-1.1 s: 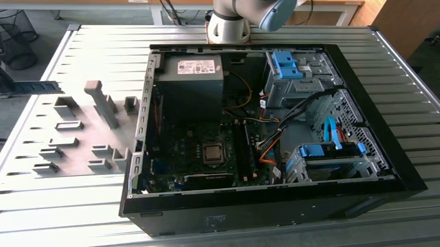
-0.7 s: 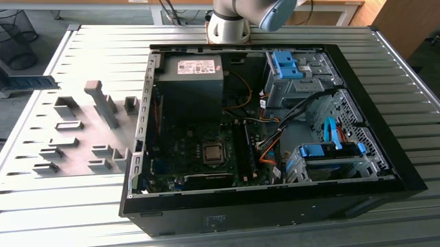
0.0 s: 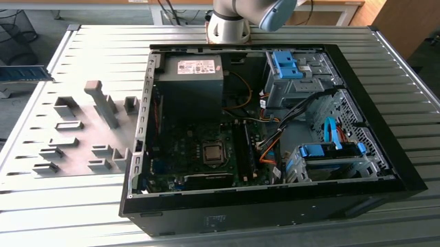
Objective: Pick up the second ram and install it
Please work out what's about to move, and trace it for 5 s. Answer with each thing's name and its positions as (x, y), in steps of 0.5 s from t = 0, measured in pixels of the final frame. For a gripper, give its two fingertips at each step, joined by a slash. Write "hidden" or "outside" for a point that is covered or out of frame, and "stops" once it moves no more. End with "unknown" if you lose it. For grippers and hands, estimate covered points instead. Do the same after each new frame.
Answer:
blue RAM stick: (0, 74) (0, 73) (5, 72) (16, 71) (33, 71) (49, 71) (65, 71) (80, 70) (96, 70) (112, 69) (127, 69)
gripper: outside outside (1, 76)/outside (16, 76)/(15, 77) (33, 75)/(32, 77) (49, 75)/(48, 77) (64, 74)/(63, 76) (79, 74)/(78, 76) (94, 74)/(93, 75) (109, 73)/(108, 75) (124, 73)/(123, 75)

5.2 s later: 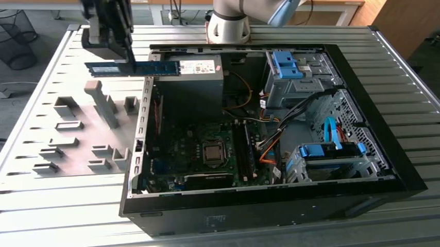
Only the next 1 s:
blue RAM stick: (133, 69) (149, 68) (164, 68)
gripper: (130, 73)/(130, 75) (144, 72)/(144, 74) (158, 72)/(158, 74)

